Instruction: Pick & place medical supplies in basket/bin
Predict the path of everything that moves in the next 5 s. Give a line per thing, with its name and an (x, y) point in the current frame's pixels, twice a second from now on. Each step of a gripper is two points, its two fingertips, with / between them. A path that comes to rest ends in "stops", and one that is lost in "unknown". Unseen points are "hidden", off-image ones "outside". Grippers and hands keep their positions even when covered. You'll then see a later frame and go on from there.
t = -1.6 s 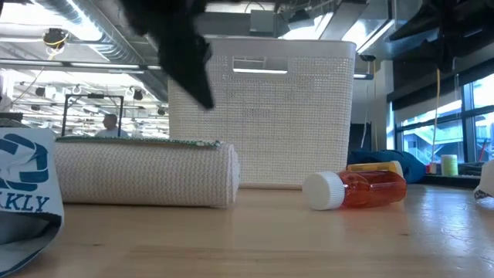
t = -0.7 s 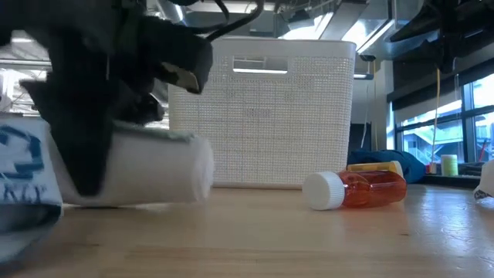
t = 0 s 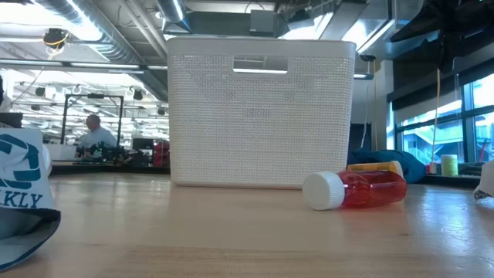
robot's left gripper: outside (251, 64)/(253, 62) (253, 133)/(254, 135) (265, 156)/(265, 158) (263, 146)/(263, 153) (256, 131)/(257, 140) (268, 36)/(275, 35) outside outside outside outside
robot's right gripper: (394, 38)/(397, 58) (394, 39)/(397, 59) (394, 40)/(397, 59) (393, 41)/(398, 60) (393, 41)/(398, 60) (393, 40)/(398, 60) (406, 59)/(404, 76) (412, 72)/(405, 87) (413, 88)/(411, 106) (390, 87)/(388, 114) (388, 112)/(386, 120)

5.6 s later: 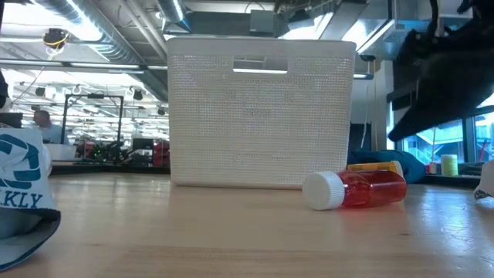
orange pill bottle: (374, 171) (374, 171) (374, 171) (371, 169) (368, 166) (364, 164) (399, 109) hidden (269, 2) (246, 68) hidden
white perforated basket: (260, 113) (260, 113) (260, 113) (257, 113) (252, 112) (248, 112) stops
robot's left gripper: outside outside outside outside outside outside outside outside (165, 15)/(172, 10) (141, 49)/(145, 46) (142, 49)/(145, 47)
robot's right gripper: (392, 141)/(393, 140) (391, 162)/(390, 159) (393, 182)/(388, 176) (385, 185)/(374, 178) (383, 186)/(373, 180) (377, 176)/(370, 177) (419, 118)/(394, 139) outside/(393, 4) outside (256, 88)/(259, 89) (288, 141)/(288, 140)

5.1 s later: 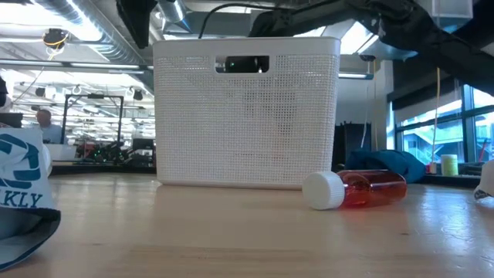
robot's left gripper: (143, 49)/(145, 47) (150, 48)/(153, 46) (164, 46)/(165, 43) (164, 46)/(165, 44) (164, 46)/(165, 44) (163, 46)/(164, 44) (160, 40)/(159, 36) (114, 30)/(130, 20) (23, 69)/(60, 75) outside/(35, 129) (37, 127)/(74, 130)
robot's right gripper: (289, 142)/(288, 142) (288, 145)/(287, 144) (304, 157)/(302, 154) (310, 161)/(308, 157) (307, 159)/(304, 154) (302, 129)/(303, 126) (278, 49)/(288, 63) outside/(316, 6) outside outside outside/(354, 1)

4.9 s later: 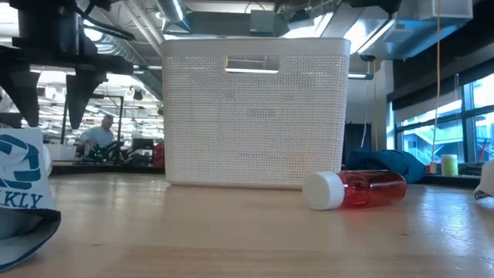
white plastic bottle: (34, 161) (34, 161) (34, 161) (34, 161) (34, 161) (34, 161) (32, 161) hidden hidden hidden (245, 26)
robot's left gripper: (35, 127)/(73, 130) (4, 126)/(55, 132) outside/(59, 132) outside/(55, 157) outside/(52, 165) outside/(43, 190) outside/(40, 189) (59, 144)/(92, 140) outside outside (267, 7)/outside

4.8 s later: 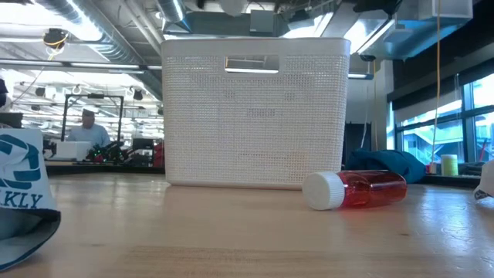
white plastic bottle: (233, 2) (263, 62) hidden hidden hidden hidden hidden hidden hidden hidden hidden
white perforated basket: (255, 112) (255, 112) (255, 112) (255, 112) (255, 112) (255, 112) (250, 112) (244, 112) stops
robot's left gripper: outside (281, 43)/(288, 31) (290, 94)/(298, 85) (300, 113)/(309, 105) (310, 106)/(318, 98) (315, 104)/(323, 96) (321, 97)/(329, 90) (316, 106)/(323, 99) (314, 119)/(322, 113) (312, 122)/(320, 117) (313, 122)/(323, 115)

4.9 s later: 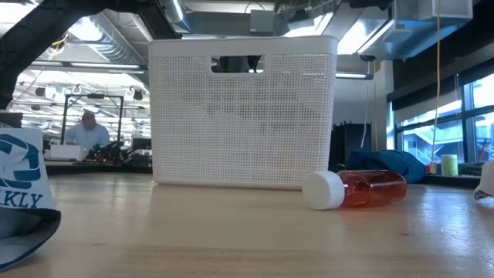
robot's left gripper: (313, 122)/(322, 116) (313, 116)/(324, 107) (310, 47)/(315, 28) outside outside outside outside outside (27, 73)/(33, 73) (81, 123)/(86, 136) (129, 152)/(144, 154)
robot's right gripper: outside/(354, 1) outside/(354, 1) outside/(354, 1) outside outside outside/(333, 12) outside/(342, 17) outside/(357, 10) (402, 20)/(359, 63) (412, 102)/(349, 115) (392, 203)/(343, 184)

